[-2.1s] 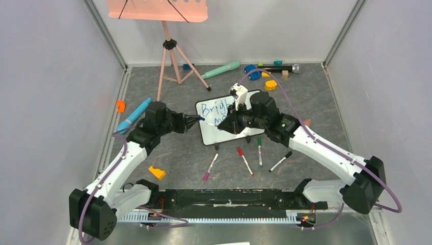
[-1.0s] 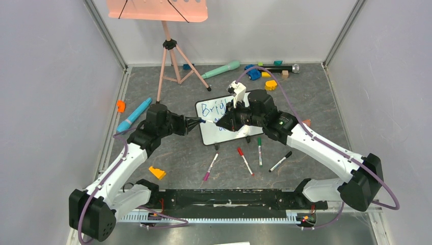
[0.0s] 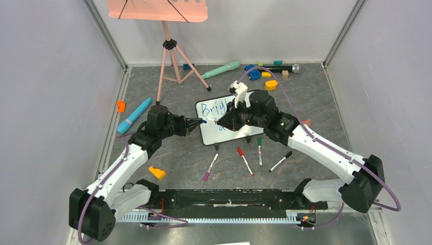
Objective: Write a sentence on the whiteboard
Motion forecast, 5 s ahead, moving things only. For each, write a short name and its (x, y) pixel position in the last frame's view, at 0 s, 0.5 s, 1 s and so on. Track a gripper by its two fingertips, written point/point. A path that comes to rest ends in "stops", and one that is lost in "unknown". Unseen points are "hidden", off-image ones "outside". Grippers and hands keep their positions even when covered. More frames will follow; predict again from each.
blue whiteboard marker: (221, 122) (221, 125) (221, 126) (221, 126) (221, 126) (221, 126) (221, 126) (221, 126) (223, 126) (231, 129) (243, 146)
blue marker cap: (203, 121) (203, 121) (204, 121) (204, 121) (204, 121) (204, 122) (204, 122) (204, 123) (208, 124) (218, 127) (231, 146)
robot's left gripper: (201, 120)/(201, 120) (201, 119)/(201, 119) (201, 119)/(201, 119) (201, 120)/(201, 120) (201, 120)/(201, 120) (202, 120)/(202, 120) (202, 120)/(202, 120) (202, 121)/(202, 121) (206, 123)/(206, 123) (216, 126)/(216, 126) (234, 150)/(234, 150)
robot's right gripper: (218, 122)/(219, 121) (219, 125)/(220, 124) (218, 125)/(219, 125) (218, 125)/(219, 125) (218, 125)/(219, 125) (218, 125)/(219, 125) (218, 125)/(219, 125) (217, 125)/(218, 125) (217, 125)/(217, 124) (222, 127)/(223, 127) (239, 150)/(240, 149)

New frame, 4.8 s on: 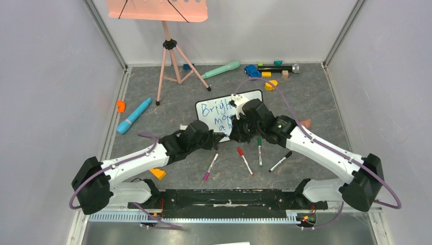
blue whiteboard marker: (236, 137) (254, 162) (252, 160) (248, 164) (245, 155) (239, 153) (237, 162) stops
blue marker cap: (224, 135) (243, 163) (242, 162) (238, 162) (235, 150) (232, 149) (240, 172) stops
robot's left gripper: (224, 135)/(224, 135) (257, 167)/(257, 167) (230, 162)/(230, 162) (195, 154)/(202, 150) (178, 150)/(192, 147) (174, 149)/(190, 147) (167, 137)/(182, 135) (157, 127)/(171, 124) (154, 122)/(169, 120) (152, 118)/(169, 116) (152, 117)/(169, 114)
robot's right gripper: (230, 136)/(231, 136) (245, 160)/(246, 160) (246, 161)/(247, 161) (243, 165)/(244, 164) (242, 155)/(243, 154) (237, 148)/(241, 144) (264, 131)/(272, 128) (295, 137)/(314, 142) (295, 129)/(314, 133) (288, 117)/(308, 117) (290, 118)/(311, 119)

